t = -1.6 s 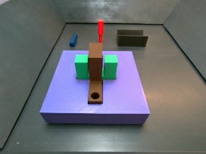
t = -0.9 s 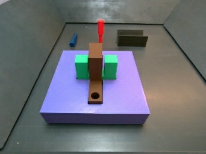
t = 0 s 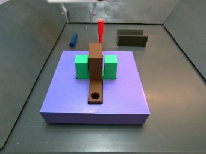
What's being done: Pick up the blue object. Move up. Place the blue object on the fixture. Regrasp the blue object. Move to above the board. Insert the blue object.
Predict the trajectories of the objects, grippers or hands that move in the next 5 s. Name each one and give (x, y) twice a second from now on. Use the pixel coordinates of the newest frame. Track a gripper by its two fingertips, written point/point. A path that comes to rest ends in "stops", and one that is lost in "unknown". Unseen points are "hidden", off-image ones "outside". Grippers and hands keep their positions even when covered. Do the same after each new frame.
gripper: (90, 22)/(68, 23) (86, 30)/(65, 30) (83, 34)/(62, 34) (79, 37)/(59, 36) (80, 41)/(61, 41) (81, 42)/(62, 42) (81, 42)/(62, 43) (81, 43)/(62, 44) stops

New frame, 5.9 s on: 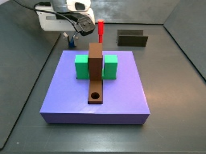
blue hexagonal peg: (73, 40) (73, 41) (72, 37) (70, 30) (77, 22) (88, 11) (97, 8) (105, 8) (112, 11) (119, 13) (126, 16)
gripper: (76, 45)/(68, 45) (76, 45)/(68, 45) (76, 44)/(67, 44) (75, 35)/(66, 35) (80, 26)/(71, 26) (93, 13)/(84, 13) (102, 6)/(92, 7) (110, 8)/(100, 9) (117, 13)/(107, 13) (123, 15)/(114, 16) (131, 14)/(121, 15)

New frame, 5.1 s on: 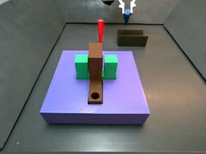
blue hexagonal peg: (127, 16) (133, 24) (135, 28) (135, 32) stops
gripper: (132, 13)/(122, 15) (139, 21)/(129, 22) (141, 27)/(132, 28) (140, 30)/(131, 31) (141, 30)/(131, 31) (140, 32)/(130, 32) (146, 31)/(125, 32) (152, 17)/(130, 18) (161, 11)/(138, 13) (162, 10)/(140, 12) (160, 7)/(137, 8)

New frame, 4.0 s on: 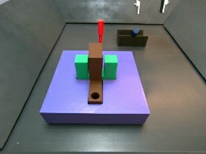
gripper: (161, 11)/(138, 13) (162, 10)/(140, 12) (160, 7)/(137, 8) (158, 9)/(135, 10) (150, 19)/(128, 20) (145, 26)/(125, 27) (144, 28)/(124, 28) (145, 28)/(125, 28) (144, 28)/(125, 28) (145, 31)/(126, 30) (144, 33)/(125, 32)

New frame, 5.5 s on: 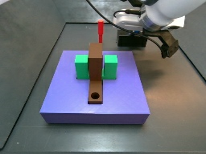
blue hexagonal peg: (135, 33) (134, 33) (134, 33) (135, 25) (137, 3) hidden hidden hidden hidden (98, 7) (98, 36)
gripper: (138, 34)/(129, 33) (136, 33)/(128, 33) (136, 34)/(127, 33) (138, 27)/(129, 27) outside outside outside outside outside outside (112, 24)/(86, 24)

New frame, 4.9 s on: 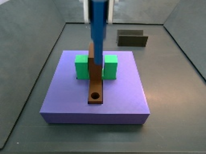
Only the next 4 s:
blue hexagonal peg: (98, 31) (98, 59) (96, 75) (95, 78) (96, 76) (97, 75) (96, 76) (98, 81) (98, 86)
gripper: (111, 17)/(84, 16) (109, 53)/(87, 52) (106, 70)/(85, 68) (106, 73)/(85, 72) (106, 71)/(85, 70) (108, 69)/(87, 68) (106, 71)/(86, 69) (108, 75)/(88, 73) (107, 82)/(89, 81)

